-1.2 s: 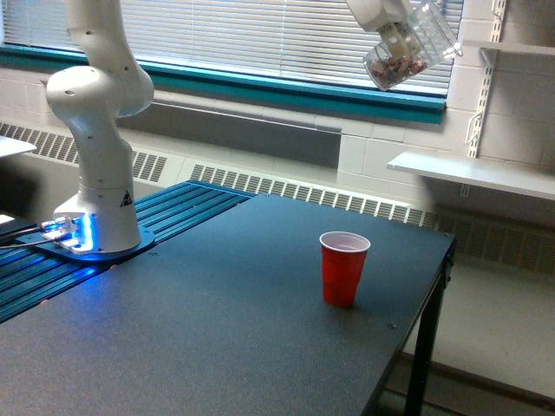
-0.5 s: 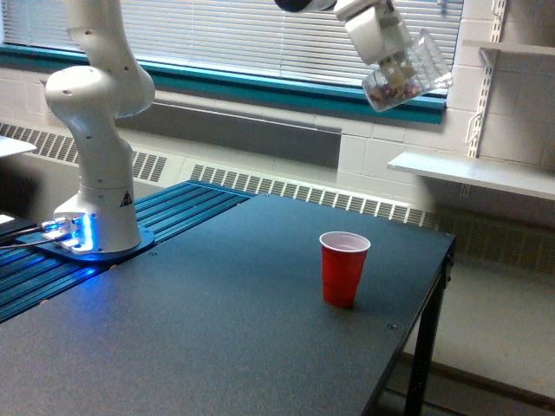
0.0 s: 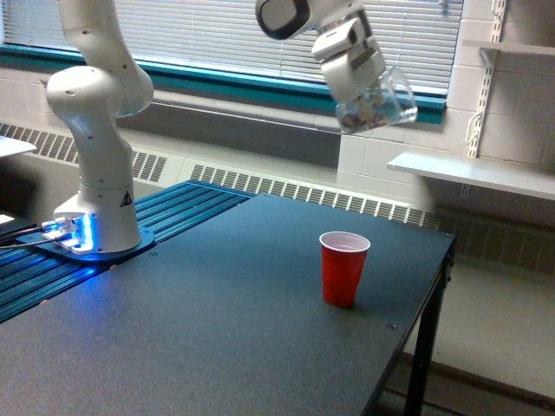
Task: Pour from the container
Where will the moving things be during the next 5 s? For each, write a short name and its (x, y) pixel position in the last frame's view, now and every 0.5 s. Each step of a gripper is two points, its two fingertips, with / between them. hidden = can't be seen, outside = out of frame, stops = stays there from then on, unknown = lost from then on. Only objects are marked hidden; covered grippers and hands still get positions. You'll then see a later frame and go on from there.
clear plastic container: (376, 103) (351, 120) (330, 141) (322, 156) (324, 166) (338, 163) (338, 164) (338, 165) (338, 166) (337, 167) (335, 172)
small wrapped candies: (362, 115) (338, 133) (317, 153) (310, 166) (317, 174) (330, 169) (331, 169) (332, 169) (333, 169) (334, 175) (336, 191)
gripper: (375, 110)/(376, 109) (349, 130)/(350, 128) (326, 151)/(328, 149) (315, 166)/(317, 163) (316, 174)/(319, 172) (329, 171)/(331, 168) (339, 163)/(342, 160) (331, 170)/(334, 167) (330, 169)/(332, 166) (329, 169)/(331, 166) (326, 173)/(329, 170)

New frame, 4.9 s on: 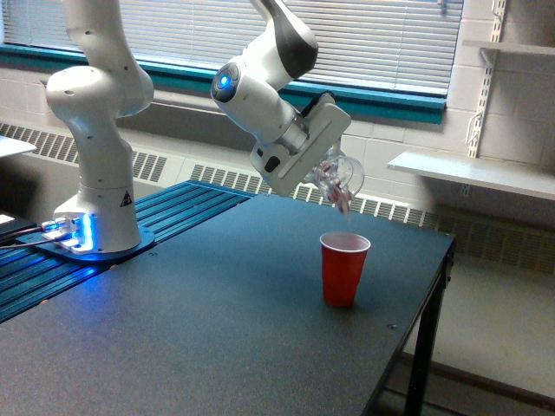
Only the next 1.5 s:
clear plastic container: (334, 172) (337, 173) (344, 171) (351, 169)
small wrapped candies: (335, 187) (342, 208) hidden hidden
gripper: (326, 173)/(329, 170) (329, 174)/(332, 171) (339, 170)/(342, 167) (344, 169)/(346, 166)

